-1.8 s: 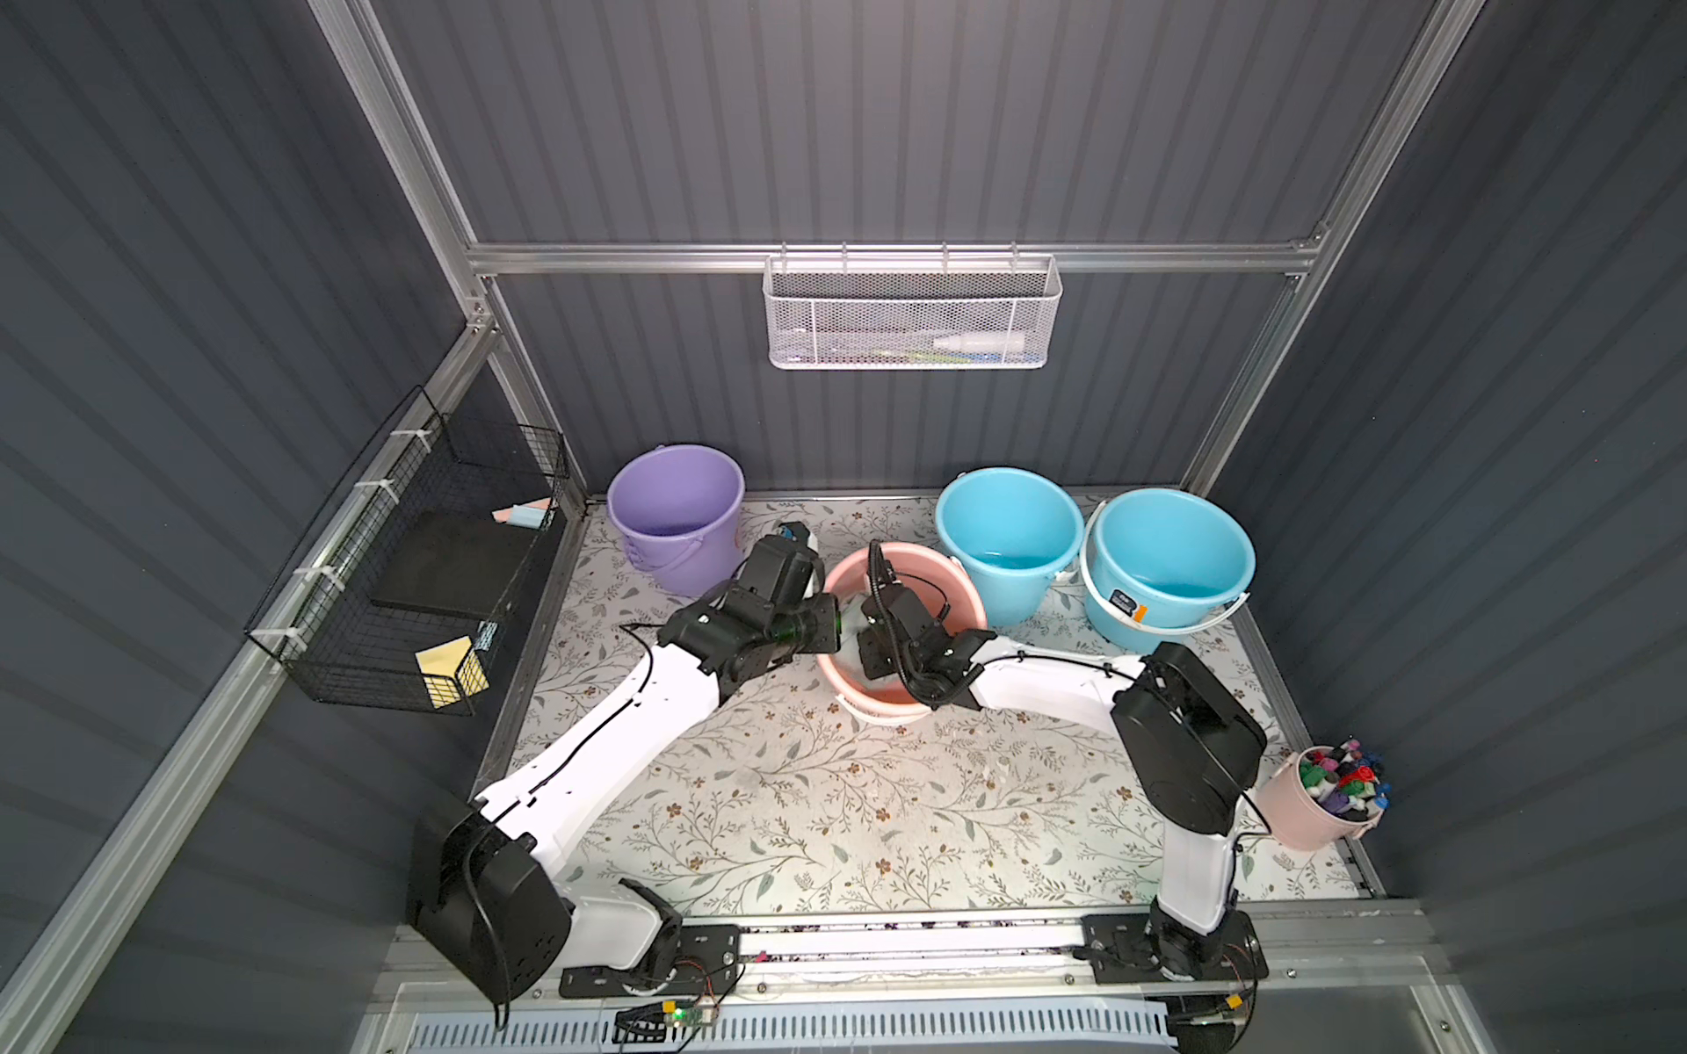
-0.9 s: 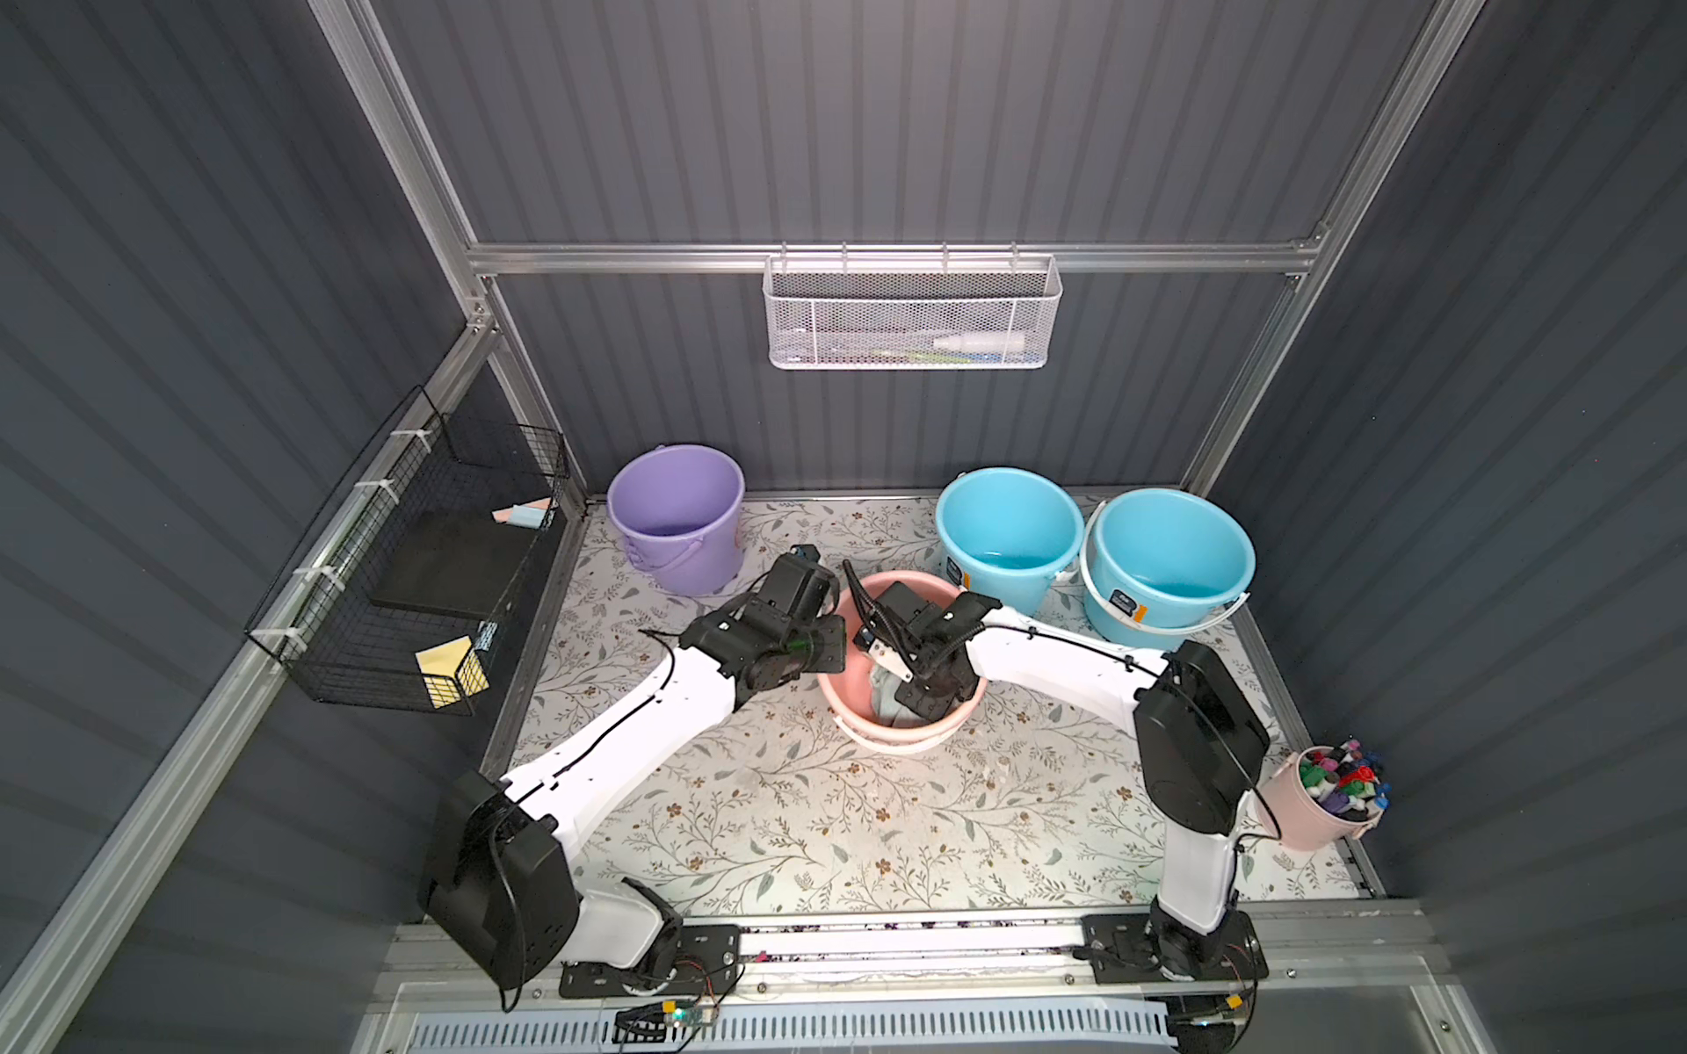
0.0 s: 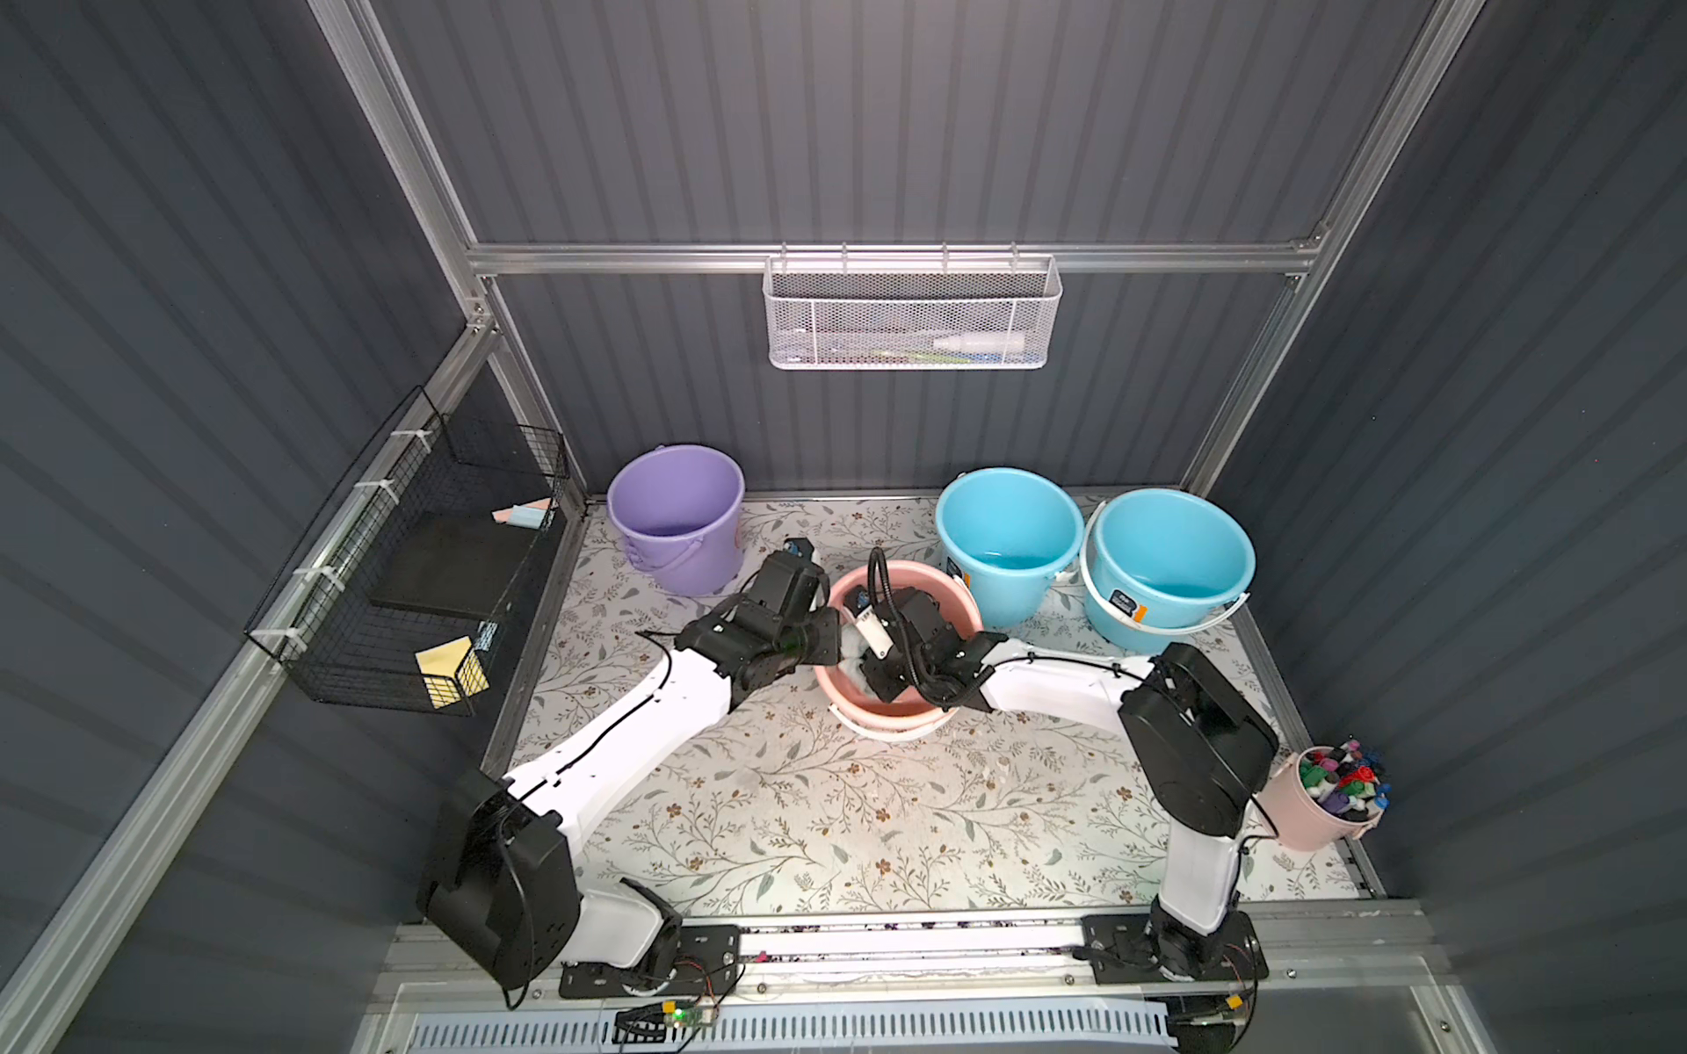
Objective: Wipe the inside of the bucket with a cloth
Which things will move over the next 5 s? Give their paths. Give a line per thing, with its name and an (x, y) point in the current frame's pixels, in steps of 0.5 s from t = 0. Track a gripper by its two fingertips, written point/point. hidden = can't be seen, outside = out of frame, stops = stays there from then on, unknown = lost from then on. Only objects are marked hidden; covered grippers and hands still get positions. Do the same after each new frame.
pink bucket: (899, 648) (899, 648) (909, 672) (913, 681) (907, 674) (898, 664) (907, 670) (918, 693) (911, 692) (906, 684) (902, 677)
pale mint cloth: (859, 664) hidden (920, 704) (892, 708) (867, 693) hidden hidden (917, 725) (879, 718) hidden hidden
robot's right gripper: (865, 657)/(867, 656) (896, 634)/(897, 632) (943, 692)/(944, 690) (901, 744)/(903, 741) (861, 689)/(863, 687) (878, 640)/(879, 638) (931, 662)/(932, 659) (947, 731)/(947, 728) (890, 754)/(891, 752) (866, 691)/(868, 689) (895, 648)/(897, 645)

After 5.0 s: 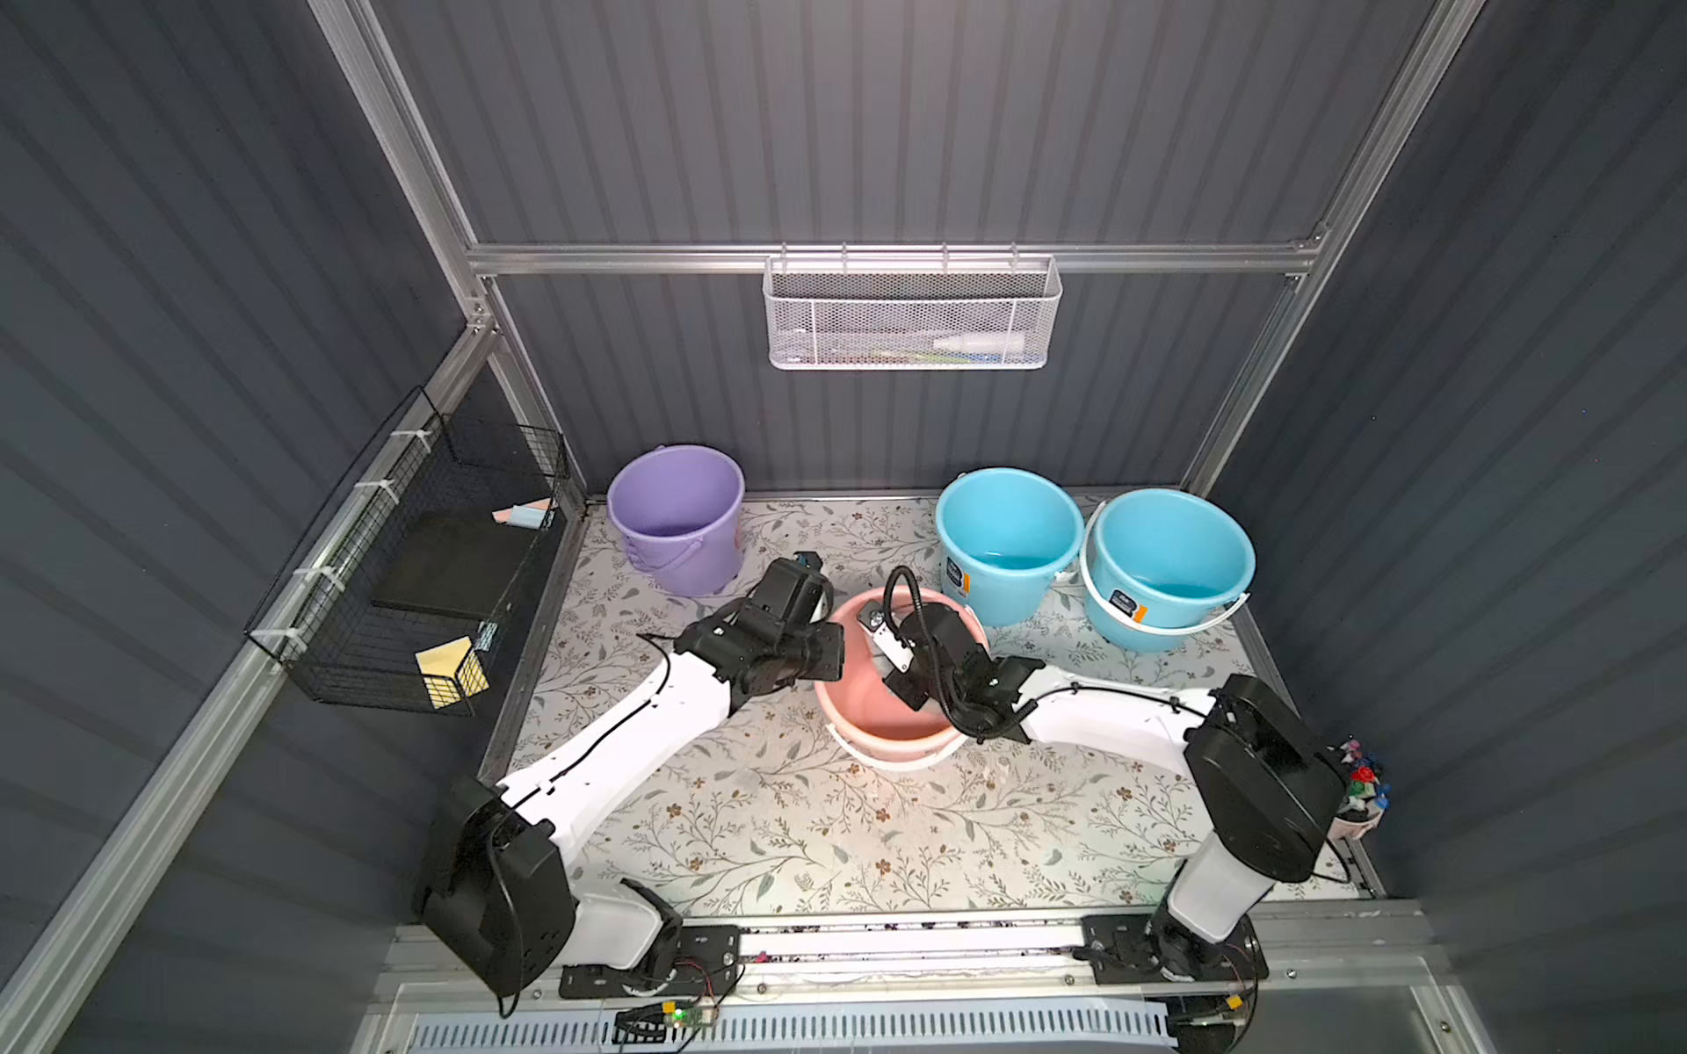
pale mint cloth: hidden hidden (894, 619) (883, 609) hidden (928, 711) (907, 697) (914, 678) (908, 699) stops
robot's right gripper: (892, 648)/(893, 646) (926, 653)/(928, 650) (926, 629)/(927, 626) (904, 598)/(903, 596) (880, 655)/(879, 652) (876, 680)/(875, 678) (913, 653)/(911, 650) (948, 623)/(947, 620) (926, 651)/(924, 648) (911, 681)/(910, 679) (930, 678)/(929, 675)

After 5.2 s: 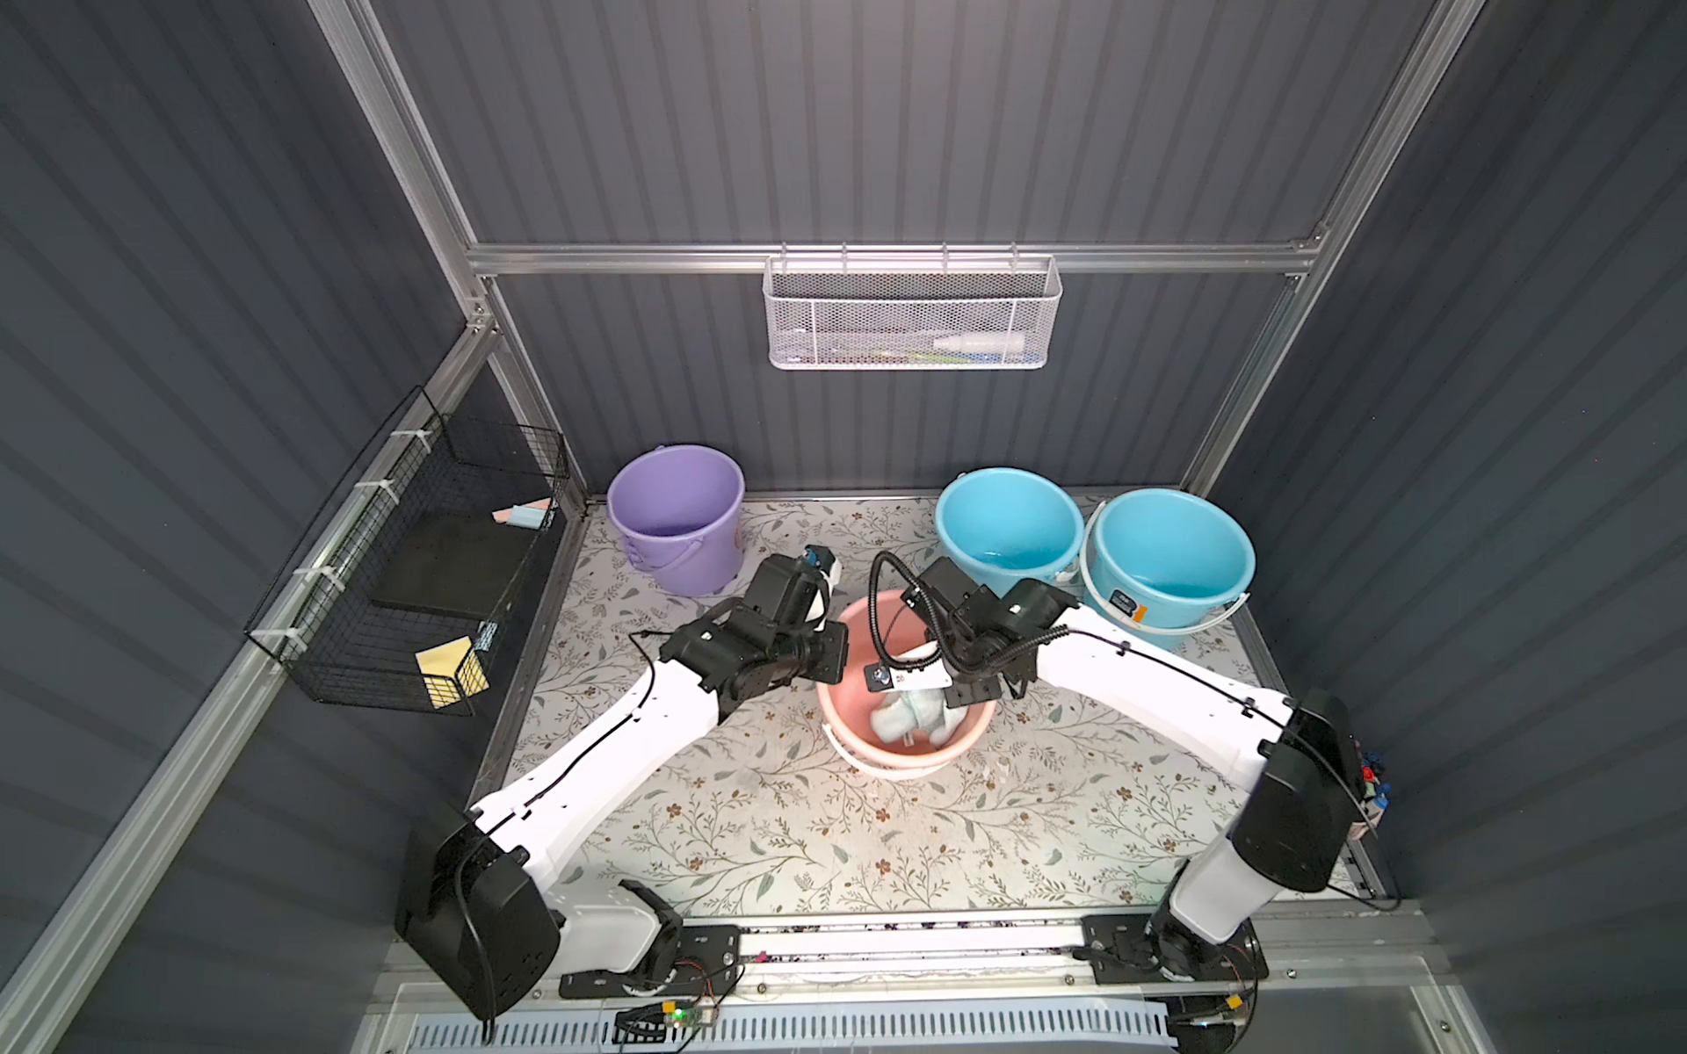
pale mint cloth: (915, 711) (922, 702) (925, 711) (903, 714) (895, 712) (887, 709) (903, 692) (898, 706) (891, 719) (882, 721) (877, 715)
robot's right gripper: (946, 673)/(945, 669) (963, 671)/(964, 668) (958, 703)/(959, 701) (932, 713)/(934, 711) (910, 722)/(912, 720) (907, 720)/(909, 719) (928, 688)/(930, 687) (904, 726)/(907, 725) (890, 741)/(893, 741) (899, 752)/(902, 752) (900, 756)/(903, 755)

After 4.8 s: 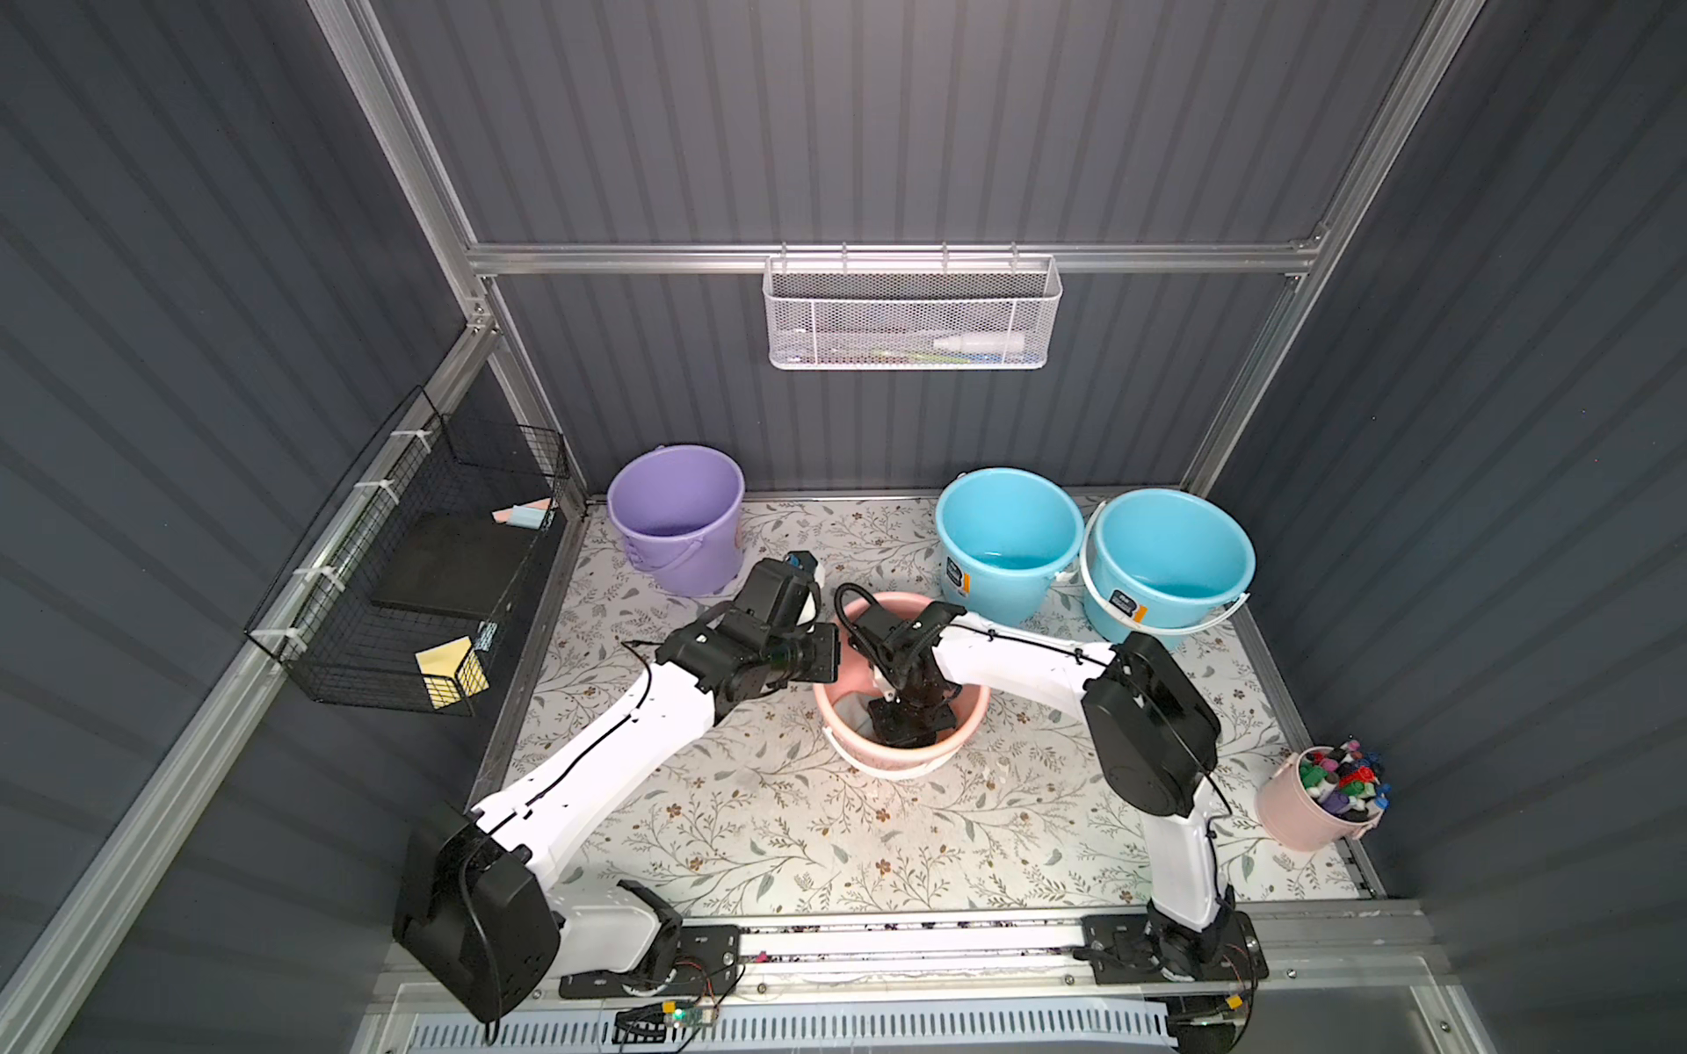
pale mint cloth: (873, 717) (883, 712) (886, 701) (873, 692) (868, 692) (865, 685) (881, 689) (881, 676) (874, 676) hidden hidden
robot's right gripper: (899, 755)/(902, 755) (906, 746)/(909, 746) (899, 721)/(902, 721) (868, 707)/(871, 708) (863, 715)/(865, 717) (868, 726)/(870, 727) (878, 718)/(881, 719) (876, 679)/(879, 681) (859, 657)/(860, 660) (854, 673)/(855, 676) (849, 679)/(850, 681)

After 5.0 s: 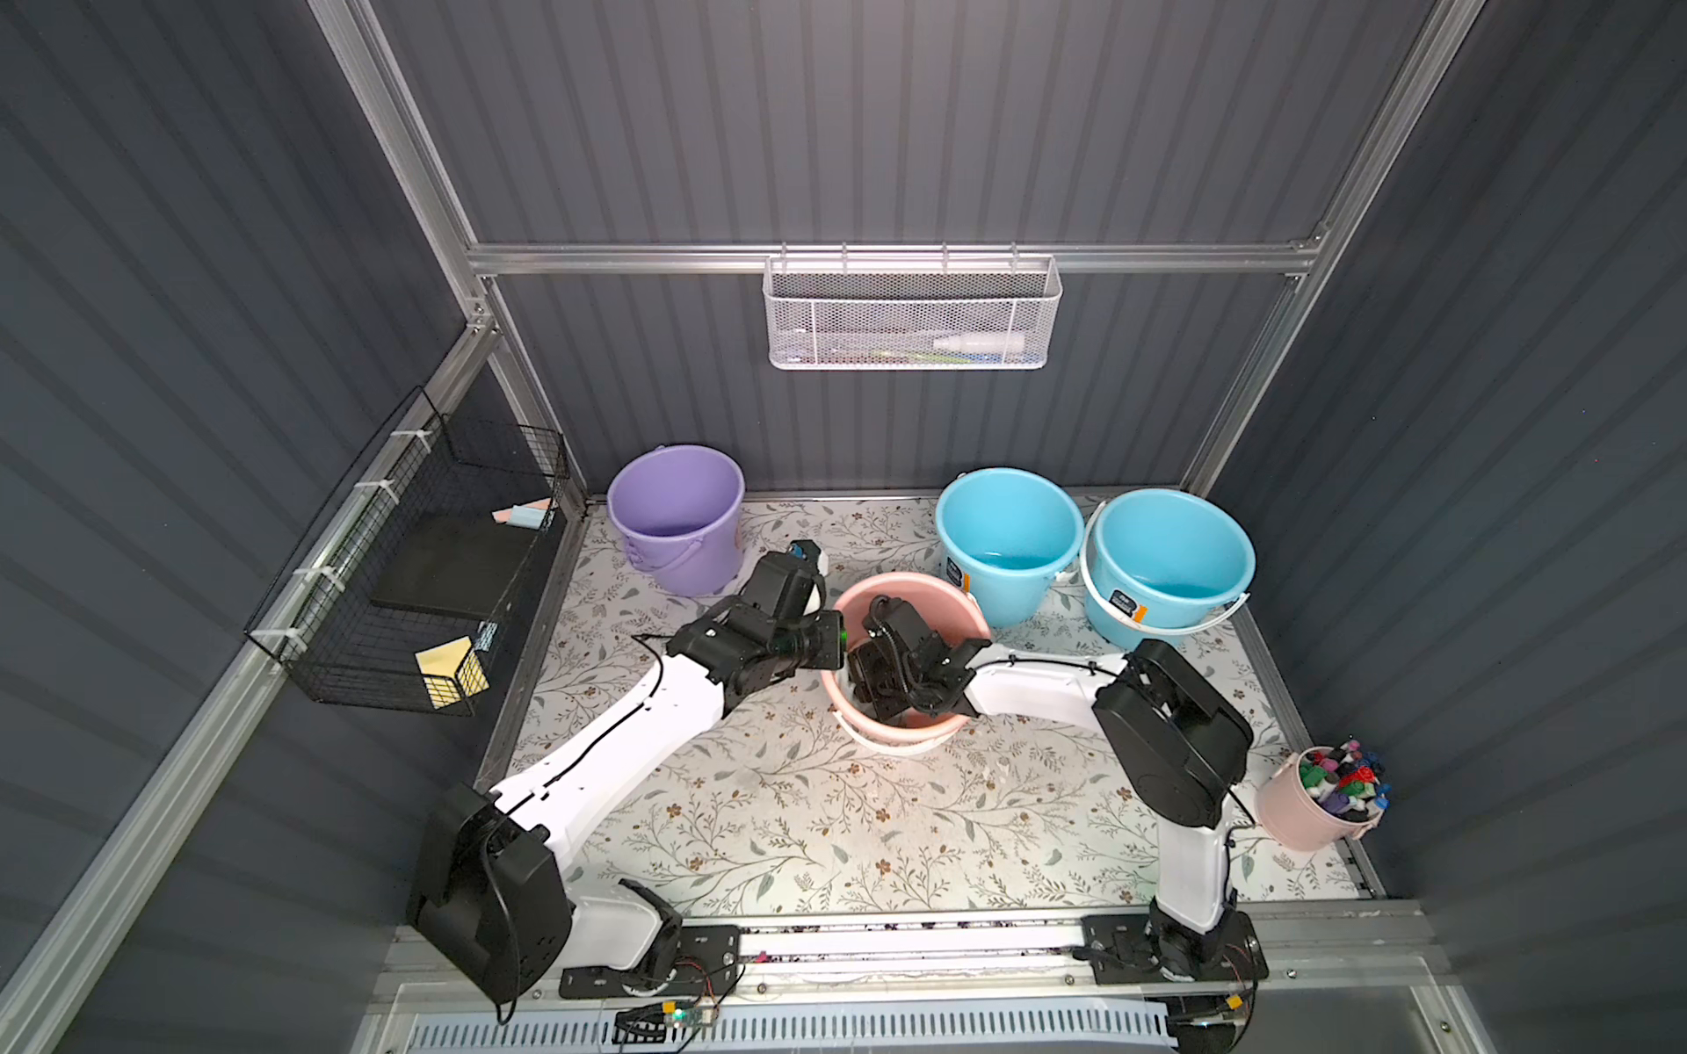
pale mint cloth: hidden (870, 685) (886, 646) (893, 631) (886, 634) (922, 635) (962, 687) (910, 689) (871, 655) (882, 621) (937, 656)
robot's right gripper: (849, 679)/(850, 681) (859, 679)/(860, 682) (879, 651)/(881, 653) (909, 629)/(912, 627) (887, 613)/(888, 610) (930, 592)/(930, 589) (996, 663)/(996, 659) (935, 720)/(935, 716) (872, 639)/(872, 636) (901, 586)/(902, 582) (974, 618)/(975, 614)

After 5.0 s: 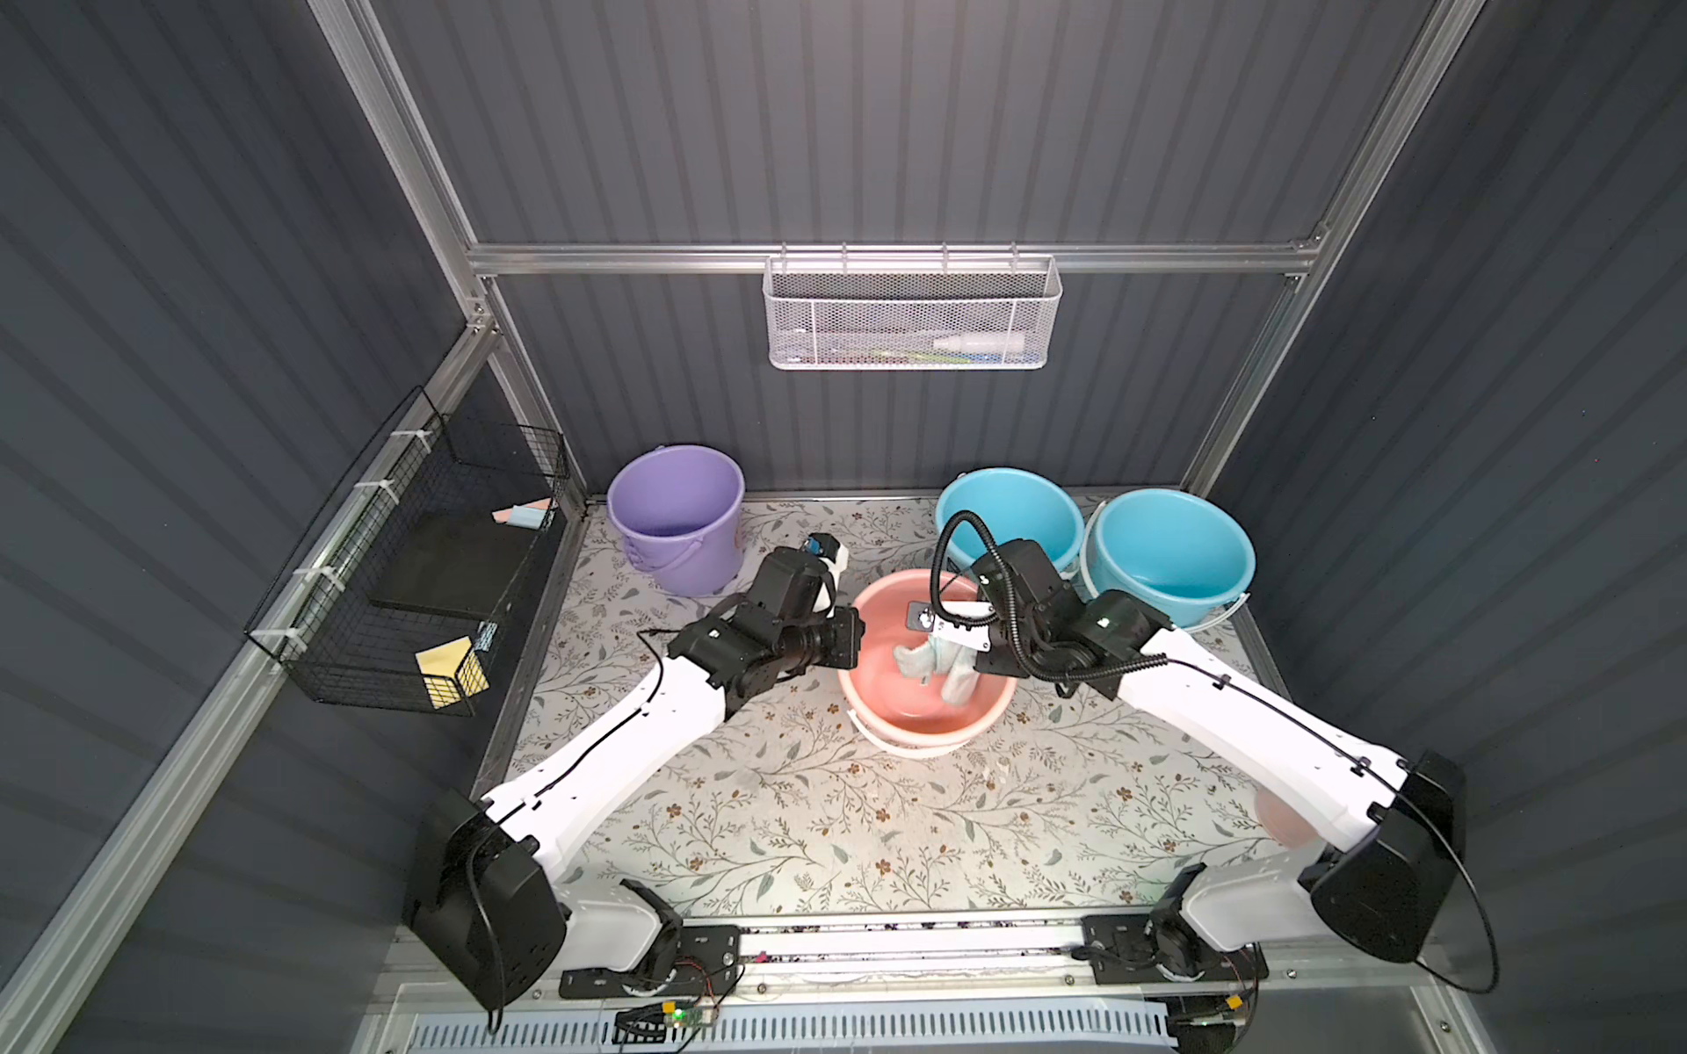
pink bucket: (928, 661) (921, 671) (915, 675) (911, 668) (916, 664) (914, 653) (886, 601) (854, 542) (851, 518) stops
pale mint cloth: (941, 659) (920, 692) (891, 689) (874, 643) (914, 650) (934, 656) (960, 635) (1016, 604) (1044, 590) stops
robot's left gripper: (852, 626)/(861, 626) (847, 638)/(856, 639) (845, 637)/(854, 638) (843, 634)/(852, 635) (841, 628)/(850, 629) (836, 630)/(845, 629) (794, 588)/(803, 586) (787, 533)/(794, 530) (792, 510)/(799, 506) (792, 502)/(811, 492) (745, 469)/(770, 448)
robot's right gripper: (978, 623)/(978, 619) (976, 715)/(976, 711) (882, 715)/(882, 712) (869, 607)/(871, 604) (953, 612)/(954, 609) (976, 655)/(977, 652) (1005, 611)/(1008, 608) (1062, 588)/(1066, 586) (1102, 575)/(1106, 573) stops

